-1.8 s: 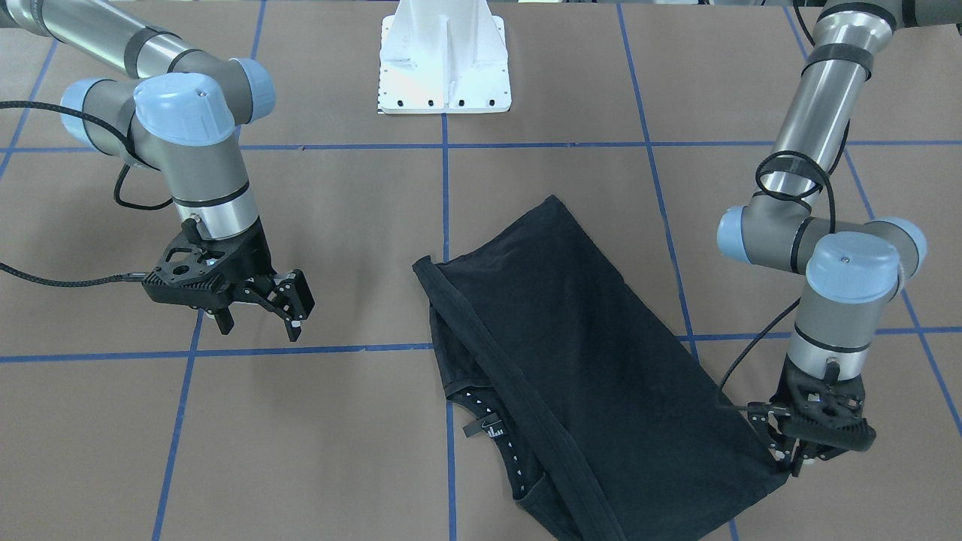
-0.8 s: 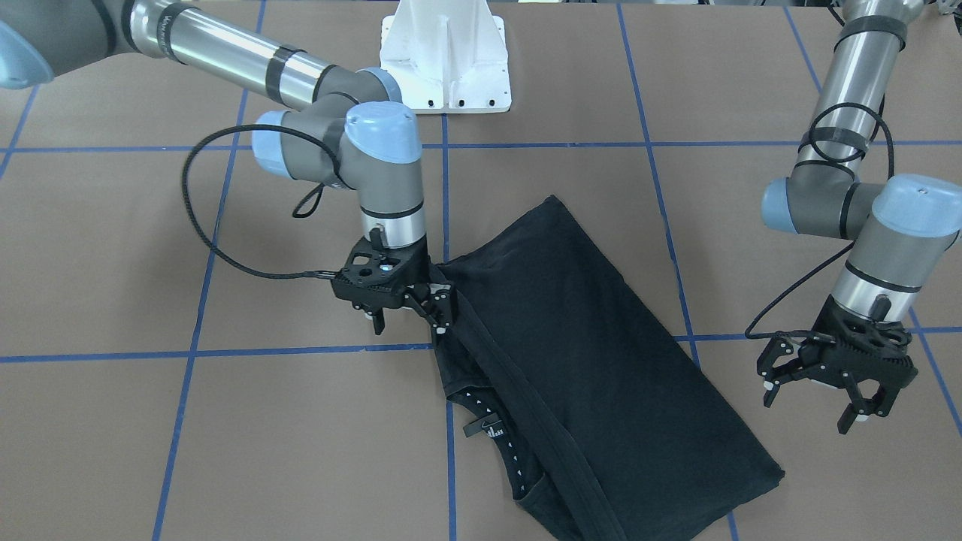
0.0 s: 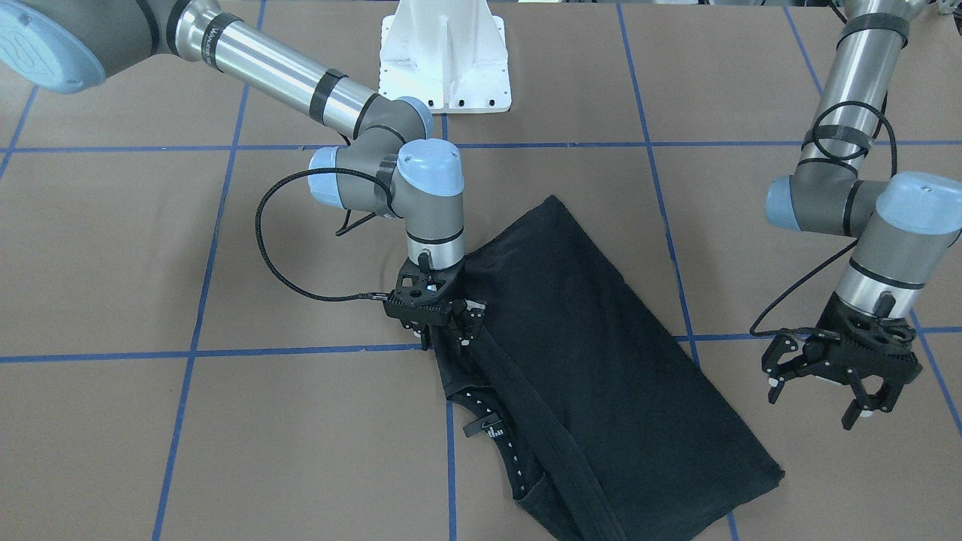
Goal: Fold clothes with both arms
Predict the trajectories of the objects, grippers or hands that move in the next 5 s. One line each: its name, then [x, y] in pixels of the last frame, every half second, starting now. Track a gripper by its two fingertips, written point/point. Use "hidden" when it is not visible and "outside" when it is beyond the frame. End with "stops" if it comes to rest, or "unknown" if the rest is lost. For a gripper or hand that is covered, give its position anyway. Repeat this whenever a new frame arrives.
black folded shirt: [589, 382] [589, 382] [589, 382] [562, 366] [528, 347] [506, 326] [501, 321] stops
robot's right gripper: [460, 354]/[428, 348] [455, 354]/[429, 350] [449, 351]/[439, 350] [437, 338]/[436, 338] [413, 252]/[413, 252] [406, 218]/[405, 218] [397, 218]/[397, 218] [411, 226]/[378, 224] [461, 269]/[407, 258] [467, 301]/[417, 287] [457, 300]/[409, 287]

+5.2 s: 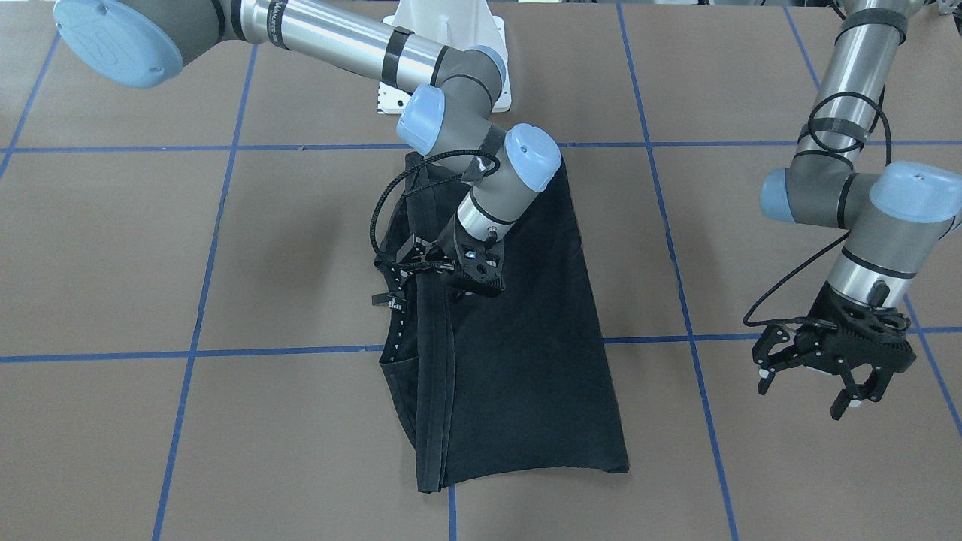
robot's right gripper: [452, 299]/[404, 286] [445, 297]/[397, 284] [430, 295]/[382, 282] [367, 303]/[317, 292] [364, 295]/[310, 285] [438, 226]/[385, 223] [451, 174]/[404, 182] [443, 162]/[399, 172] [432, 170]/[393, 181] [416, 177]/[393, 185] [405, 180]/[404, 181]

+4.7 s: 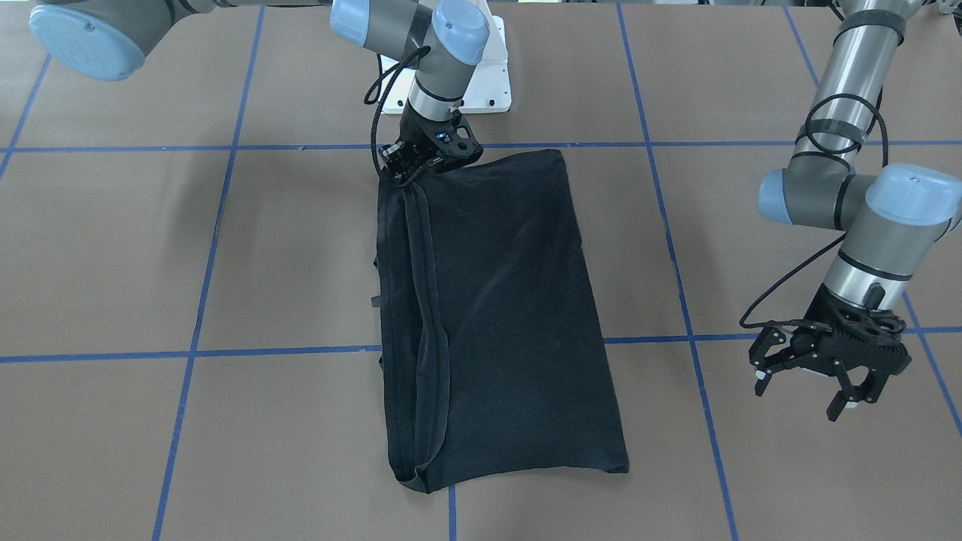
robot's right gripper: [410, 179]/[398, 184] [405, 180]/[405, 180] [383, 176]/[383, 176] [367, 162]/[367, 162] [417, 167]/[389, 176] [436, 167]/[393, 185] [424, 173]/[406, 180] [419, 178]/[403, 185] [413, 181]/[405, 184] [406, 178]/[406, 178] [384, 177]/[384, 177]

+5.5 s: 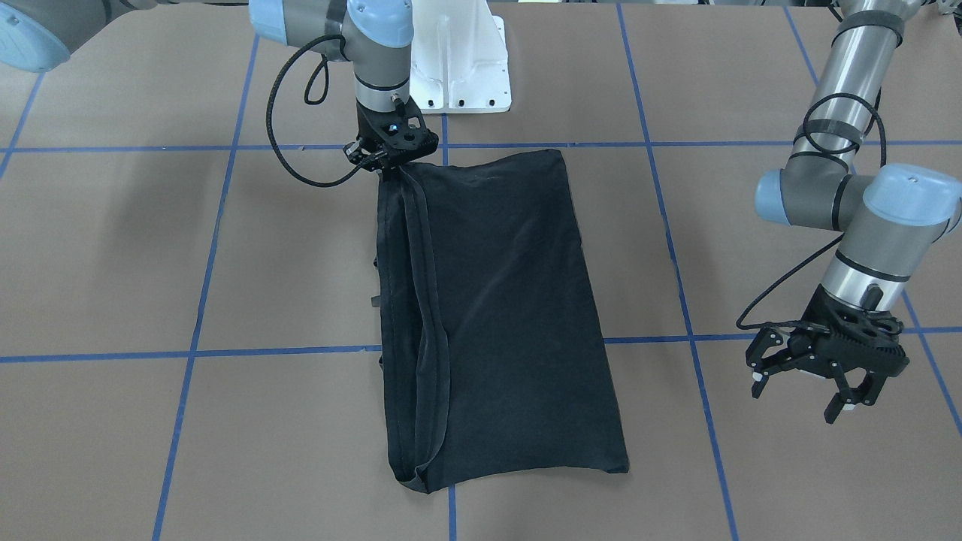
robot's left gripper: [819, 418]/[752, 395] [760, 368]/[697, 348] [656, 250]/[603, 235] [601, 195]/[555, 186] [587, 176]/[544, 169] [577, 171]/[540, 164] [573, 169]/[539, 163] [567, 169]/[542, 164] [555, 168]/[551, 167] [550, 163]/[550, 163] [549, 162]/[548, 162]
robot's right gripper: [390, 185]/[390, 185] [398, 189]/[370, 192] [378, 188]/[320, 191] [372, 191]/[313, 194] [373, 190]/[315, 194] [374, 190]/[316, 195] [375, 189]/[317, 194] [375, 190]/[317, 195] [374, 194]/[317, 198] [396, 214]/[344, 216] [410, 226]/[362, 226]

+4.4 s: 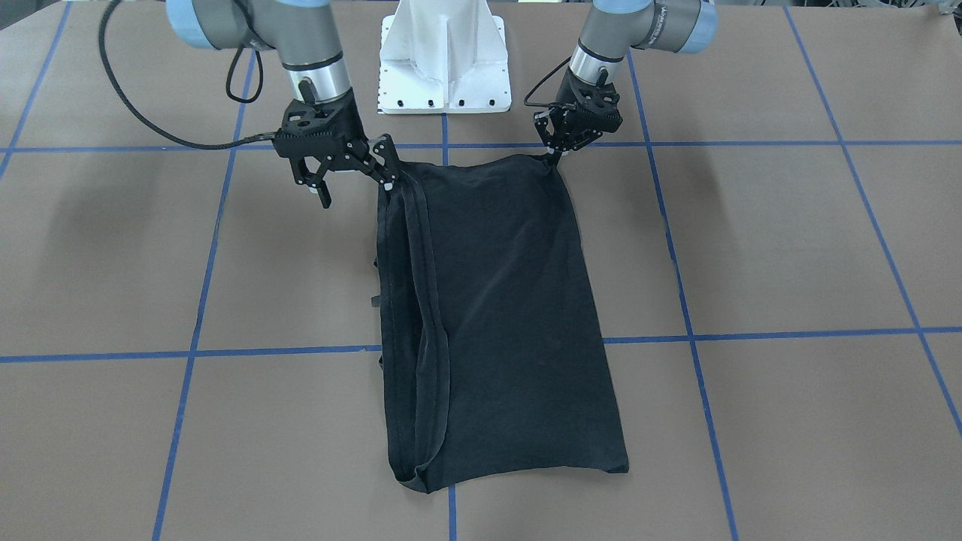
black folded shirt: [496, 320] [496, 320] [496, 320] [496, 320] [496, 321] [497, 322] [497, 323] [493, 299] [485, 262] [482, 238] [480, 263]
robot's left gripper: [551, 164]/[550, 164] [549, 162]/[549, 162] [549, 161]/[548, 161] [550, 162]/[549, 162] [550, 162]/[549, 162] [549, 161]/[548, 161] [548, 160]/[548, 160] [544, 150]/[544, 150] [539, 91]/[538, 90] [546, 67]/[545, 67] [549, 154]/[548, 154]
robot's right gripper: [390, 209]/[336, 211] [409, 226]/[361, 226] [413, 219]/[373, 217] [413, 210]/[382, 208] [411, 209]/[389, 207] [413, 207]/[394, 206] [408, 205]/[405, 205] [407, 197]/[405, 197] [405, 139]/[402, 139] [393, 126]/[390, 126] [390, 185]/[387, 185]

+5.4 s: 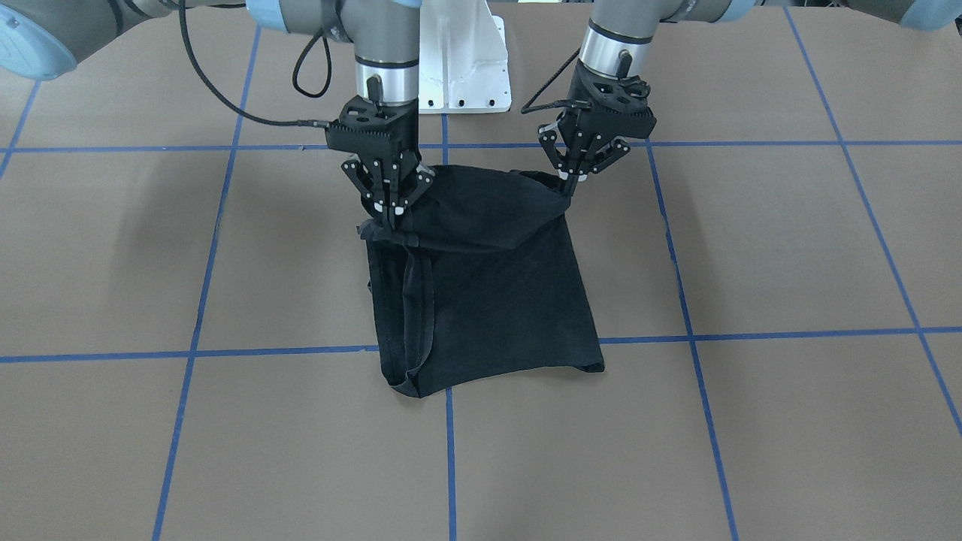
black folded shirt: [479, 281] [482, 294] [484, 307] [484, 312] [484, 316] [484, 319] [484, 319] [483, 326] [482, 338] [481, 347] [481, 347]
robot's left gripper: [567, 194]/[566, 194] [592, 242]/[591, 242] [602, 296]/[601, 296] [600, 347]/[596, 347] [642, 345]/[584, 333] [695, 336]/[628, 314] [724, 342]/[656, 317] [727, 337]/[658, 311] [734, 328]/[665, 302] [741, 320]/[673, 296] [802, 295]/[731, 274]
robot's right gripper: [394, 230]/[391, 230] [421, 287]/[419, 287] [420, 323]/[417, 323] [413, 350]/[405, 349] [457, 353]/[400, 347] [506, 299]/[446, 293] [521, 298]/[482, 295] [496, 355]/[494, 355] [438, 444]/[438, 444] [436, 434]/[435, 434] [362, 358]/[313, 350]

